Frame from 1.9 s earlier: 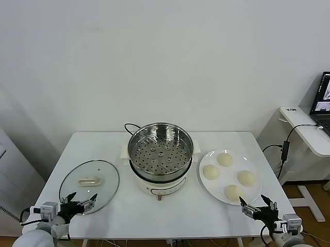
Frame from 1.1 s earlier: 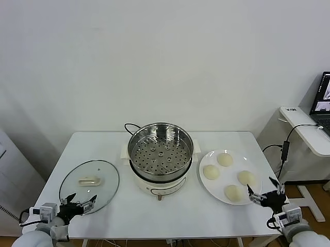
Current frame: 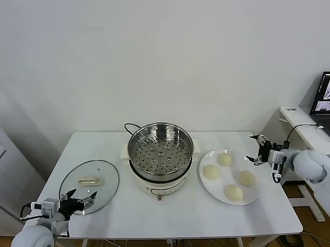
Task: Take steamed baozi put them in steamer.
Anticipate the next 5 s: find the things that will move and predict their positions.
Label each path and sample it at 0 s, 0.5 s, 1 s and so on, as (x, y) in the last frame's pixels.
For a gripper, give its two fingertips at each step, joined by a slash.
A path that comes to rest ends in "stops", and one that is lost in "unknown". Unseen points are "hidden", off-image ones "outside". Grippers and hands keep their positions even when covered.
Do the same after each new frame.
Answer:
white baozi: (225, 160) (225, 160) (225, 160) (225, 160) (225, 160) (226, 156) (216, 133) (188, 116) (178, 125) (167, 134) (160, 142)
robot's right gripper: (250, 139)/(247, 157) (237, 143)/(239, 160) (229, 148)/(234, 164) (225, 152)/(230, 166) (225, 155)/(228, 164) (226, 150)/(229, 159) (210, 123)/(215, 132) (177, 113)/(185, 120) (160, 125)/(170, 129) (158, 135)/(168, 136) (157, 142)/(167, 143)

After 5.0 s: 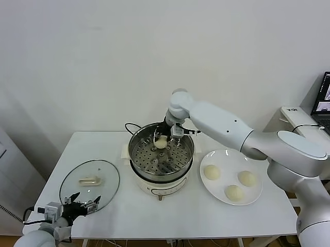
white baozi: (211, 172) (211, 172) (211, 172) (211, 172) (211, 172) (211, 172) (211, 172) (211, 172) (214, 168) (215, 153) (195, 134)
robot's right gripper: (157, 142)/(167, 143) (154, 138)/(171, 140) (172, 125)/(190, 132) (200, 128)/(213, 142) (209, 144)/(218, 160) (212, 157)/(219, 172) (211, 164)/(219, 179) (210, 169)/(215, 180) (213, 168)/(217, 177) (215, 150)/(220, 158) (194, 127)/(196, 136)

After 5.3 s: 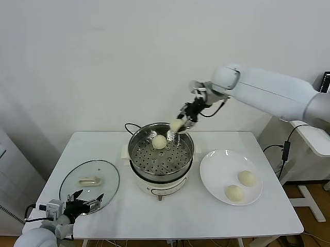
white baozi: (177, 125) (153, 136) (147, 147) (147, 153) stops
robot's right gripper: (173, 124)/(174, 133) (151, 137)/(151, 146) (149, 147)/(149, 156) (148, 149)/(148, 163) (153, 142)/(153, 159) (191, 136)/(195, 153) (217, 153)/(224, 170) (231, 169)/(239, 186) (235, 181)/(245, 198) (234, 188)/(242, 203) (235, 191)/(240, 201)

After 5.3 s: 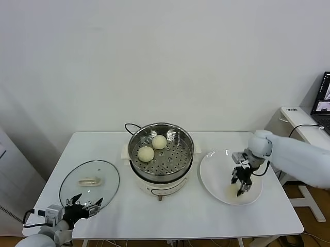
white baozi: (234, 190) (214, 145) (175, 134) (163, 151) (161, 162) (162, 166) stops
robot's right gripper: (234, 184)/(238, 193) (212, 138)/(217, 146) (169, 131)/(177, 138) (155, 154)/(166, 157) (157, 164)/(168, 164) (155, 167)/(172, 168) (161, 149)/(180, 154) (202, 129)/(218, 142) (239, 140)/(249, 156) (247, 157)/(255, 173) (246, 166)/(253, 183)

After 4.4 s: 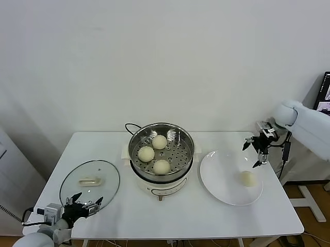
white baozi: (247, 179) (247, 179) (247, 179) (249, 178) (245, 167) (229, 150) (209, 149) (189, 147) (178, 148) (179, 151) (179, 151)
robot's right gripper: (246, 153)/(254, 169) (247, 165)/(254, 181) (246, 172)/(253, 186) (248, 177)/(252, 185) (248, 166)/(251, 174) (224, 136)/(226, 145) (192, 130)/(194, 138) (181, 138)/(183, 146) (179, 146)/(181, 154) (179, 142)/(183, 157) (185, 126)/(185, 142)

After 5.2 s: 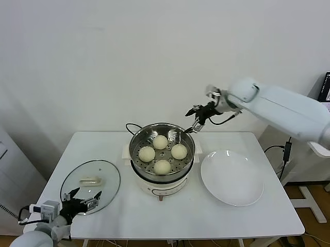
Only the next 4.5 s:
glass lid with cream handle: (90, 187) (90, 187) (90, 187) (90, 187) (90, 187) (90, 187) (90, 187) (89, 186) (85, 177) (78, 163)
robot's left gripper: (79, 190)/(100, 193) (77, 182)/(98, 185) (78, 177)/(98, 181) (67, 168)/(87, 177) (75, 165)/(85, 179) (85, 171)/(89, 185) (86, 167)/(88, 181) (89, 169)/(91, 176) (85, 165)/(85, 166) (78, 146)/(78, 147)
robot's right gripper: (189, 118)/(186, 134) (210, 108)/(198, 118) (232, 121)/(216, 126) (247, 146)/(229, 147) (251, 156)/(232, 156) (250, 161)/(231, 161) (249, 163)/(230, 164) (250, 163)/(231, 164) (249, 161)/(231, 162) (250, 160)/(231, 161)

